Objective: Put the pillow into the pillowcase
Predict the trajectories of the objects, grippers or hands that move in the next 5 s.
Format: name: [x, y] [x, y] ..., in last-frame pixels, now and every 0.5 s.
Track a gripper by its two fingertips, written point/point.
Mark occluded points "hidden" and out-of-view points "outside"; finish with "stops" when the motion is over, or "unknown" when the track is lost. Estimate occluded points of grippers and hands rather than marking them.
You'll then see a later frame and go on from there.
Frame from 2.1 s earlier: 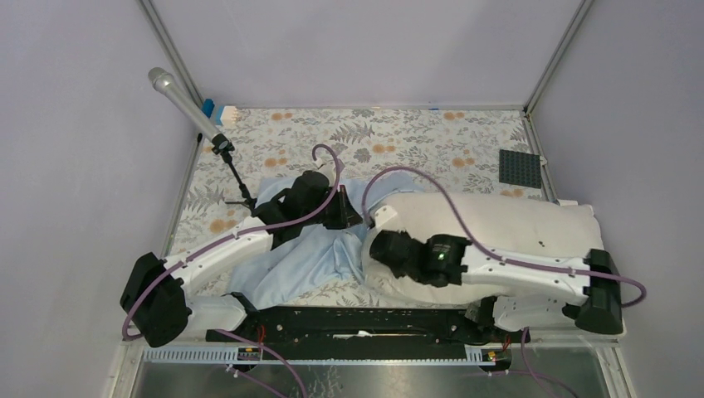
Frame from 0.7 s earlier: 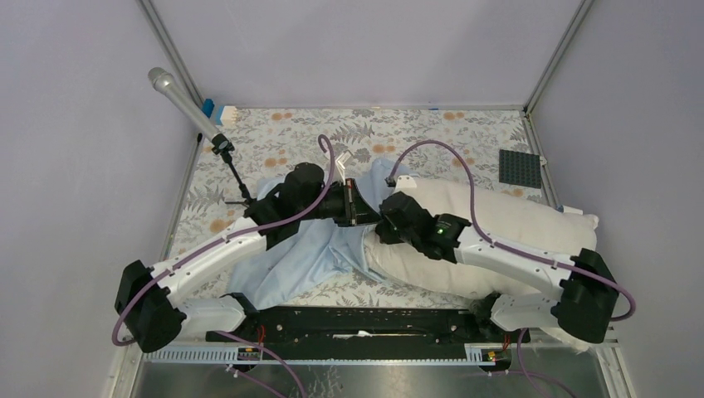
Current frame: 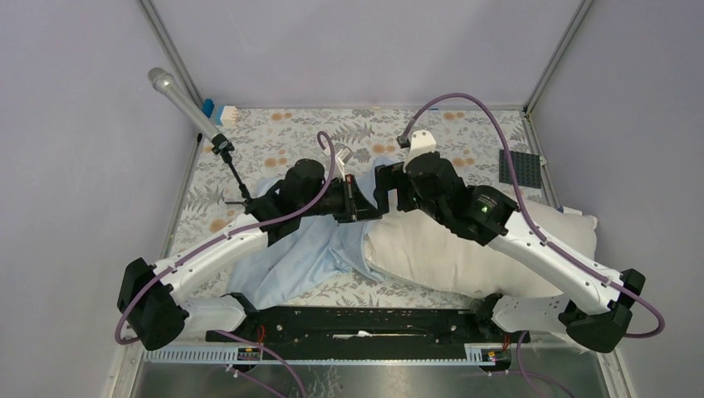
white pillow: [480, 242] [479, 242] [476, 242] [474, 242] [470, 238] [468, 234] stops
light blue pillowcase: [311, 234] [311, 234] [313, 233] [313, 233] [311, 229] [309, 222] [311, 218] stops
robot's left gripper: [381, 215]/[381, 215] [380, 216]/[380, 216] [376, 225]/[377, 225] [364, 219]/[379, 221] [356, 224]/[369, 226] [354, 206]/[356, 206] [357, 208]/[358, 208] [358, 210]/[361, 209] [348, 215]/[362, 213] [347, 222]/[348, 222] [349, 227]/[350, 227]
robot's right gripper: [375, 193]/[409, 183] [380, 202]/[410, 195] [388, 212]/[388, 212] [387, 213]/[387, 213] [388, 187]/[388, 187] [374, 169]/[398, 167] [354, 227]/[379, 205] [376, 218]/[379, 216] [377, 215]/[377, 215] [378, 213]/[378, 213] [380, 209]/[380, 209]

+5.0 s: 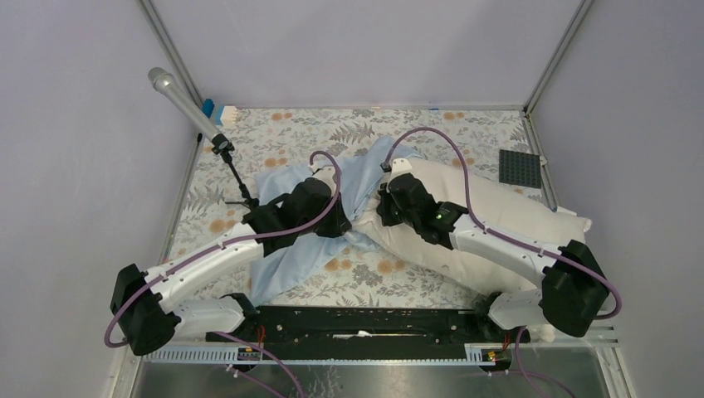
light blue pillowcase: [315, 214] [315, 214] [315, 213] [316, 212] [318, 211] [322, 210] [328, 205] [339, 199] [355, 190] [371, 181] [369, 174]
robot's left gripper: [350, 227]/[351, 227] [352, 224]/[352, 224] [375, 216]/[375, 216] [380, 211]/[380, 211] [379, 231]/[380, 231] [373, 238]/[379, 237] [356, 213]/[376, 214] [324, 233]/[351, 229] [307, 241]/[331, 233] [317, 197]/[317, 197] [309, 134]/[328, 127]
robot's right gripper: [380, 209]/[380, 209] [381, 207]/[381, 207] [367, 203]/[367, 203] [382, 207]/[399, 206] [391, 162]/[424, 163] [401, 191]/[401, 191] [403, 164]/[403, 164] [437, 159]/[437, 159] [444, 162]/[444, 162] [441, 168]/[441, 168] [420, 168]/[420, 168]

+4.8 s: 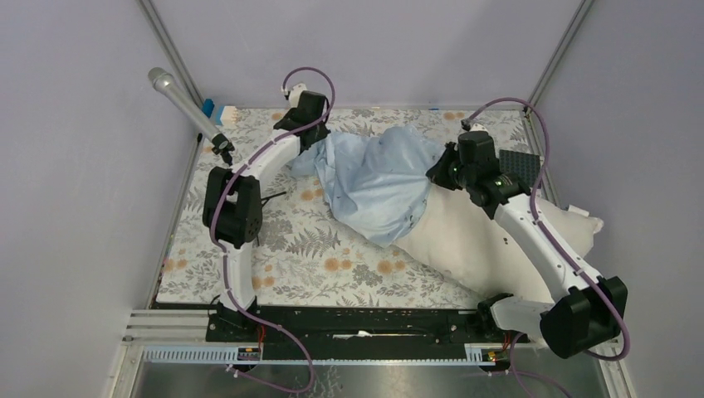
white pillow: [480, 228] [467, 213] [466, 213] [466, 215] [466, 216] [457, 211] [446, 202] [442, 198] [439, 194] [435, 188] [433, 185]
light blue pillowcase: [373, 179] [362, 163] [350, 155] [351, 154] [351, 154] [330, 167] [318, 191] [319, 202] [321, 199] [323, 190] [322, 180]
robot's left gripper: [318, 134]/[320, 132] [313, 141]/[340, 135] [348, 204]/[375, 206] [361, 212]/[375, 213] [368, 203]/[368, 203] [388, 181]/[389, 181] [400, 159]/[400, 159] [385, 157]/[386, 157] [391, 149]/[392, 149] [398, 147]/[421, 149] [371, 181]/[401, 186]
robot's right gripper: [428, 173]/[428, 173] [413, 143]/[413, 143] [401, 135]/[420, 144] [402, 183]/[431, 186] [386, 221]/[417, 215] [398, 162]/[398, 162] [392, 168]/[392, 168] [390, 146]/[421, 148] [406, 176]/[439, 169] [423, 156]/[423, 156] [421, 154]/[421, 154]

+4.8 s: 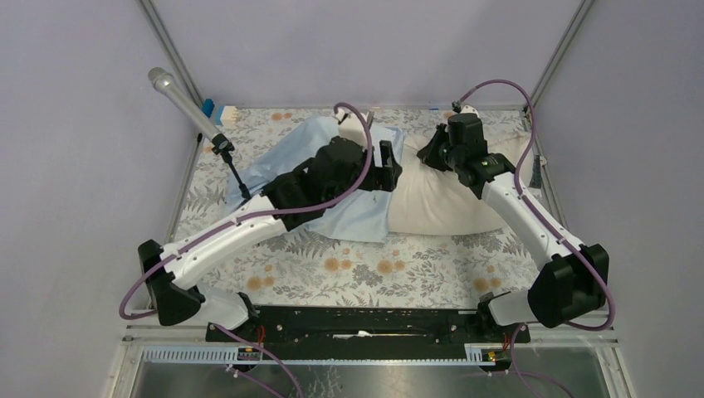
white pillow: [433, 185] [433, 186] [439, 194] [448, 202] [457, 201] [460, 197] [461, 192] [460, 191] [450, 194] [433, 201] [422, 205]
light blue pillowcase: [323, 181] [319, 178] [331, 177] [351, 181] [360, 180] [357, 168] [355, 166] [355, 166] [351, 166] [344, 166] [339, 165]
robot's left gripper: [370, 164]/[400, 168] [373, 186]/[394, 190] [414, 157]/[415, 157] [444, 140]/[444, 140] [419, 170]/[445, 176] [381, 207]/[412, 218] [381, 179]/[388, 180] [398, 189]/[408, 192] [457, 149]/[457, 149] [427, 170]/[432, 171] [343, 214]/[362, 217]
robot's right gripper: [421, 155]/[421, 155] [423, 157]/[423, 157] [429, 164]/[429, 164] [439, 162]/[439, 162] [443, 156]/[443, 156] [444, 138]/[459, 147] [459, 155]/[488, 170] [452, 192]/[465, 198] [441, 176]/[441, 176] [430, 187]/[430, 187] [425, 183]/[425, 183]

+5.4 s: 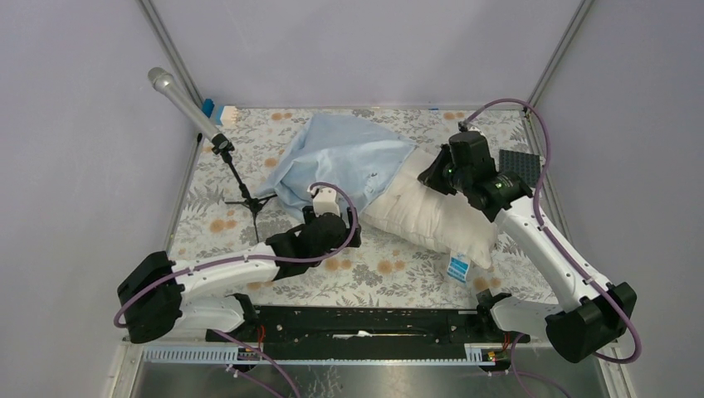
white pillow: [420, 202] [422, 202] [422, 201] [422, 200] [438, 188] [438, 181] [431, 174] [429, 169] [429, 168] [461, 186] [467, 205]
light blue pillowcase: [338, 164] [338, 165] [329, 184] [320, 203] [329, 206] [329, 200] [331, 195] [333, 183] [332, 180] [362, 211] [377, 240]
robot's left gripper: [331, 226]/[359, 227] [342, 217]/[354, 216] [377, 186]/[378, 186] [424, 164]/[424, 165] [411, 156]/[412, 156] [406, 142]/[407, 142] [411, 144]/[421, 145] [390, 168]/[417, 175] [389, 191]/[405, 195] [455, 151]/[456, 151] [462, 162]/[463, 162]
robot's right gripper: [421, 177]/[421, 177] [422, 175]/[422, 175] [432, 170]/[432, 170] [434, 168]/[434, 168] [430, 129]/[462, 139] [426, 159]/[458, 161] [432, 155]/[432, 155] [428, 148]/[428, 148] [424, 147]/[424, 147] [441, 150]/[441, 150] [454, 171]/[454, 171]

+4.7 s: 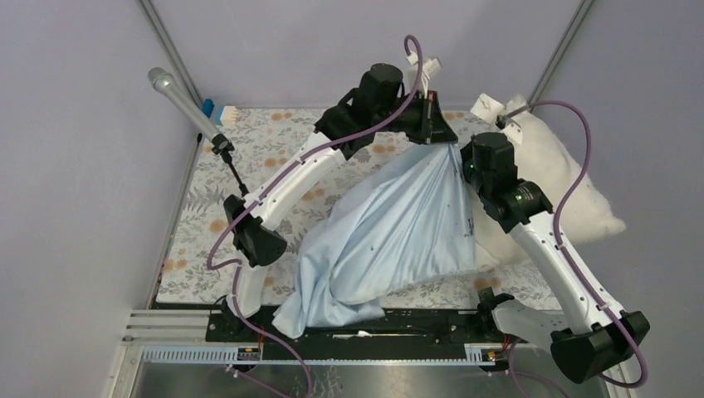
white pillow: [488, 201] [448, 208] [442, 209] [435, 209] [422, 208] stops
light blue pillowcase: [387, 239] [369, 241] [366, 230] [361, 220] [347, 213] [341, 209] stops
robot's left gripper: [458, 139]/[459, 139] [434, 149]/[434, 149] [398, 135]/[399, 135] [450, 150]/[451, 150] [426, 176]/[448, 179] [410, 213]/[433, 224] [396, 219]/[420, 228] [401, 240]/[426, 252] [391, 235]/[410, 244] [424, 232]/[429, 235] [408, 235]/[429, 248]
robot's right gripper: [448, 158]/[448, 158] [447, 163]/[447, 163] [447, 153]/[477, 166] [438, 200]/[438, 200] [428, 194]/[428, 194] [428, 196]/[430, 197] [451, 196]/[476, 212] [456, 217]/[456, 217] stops

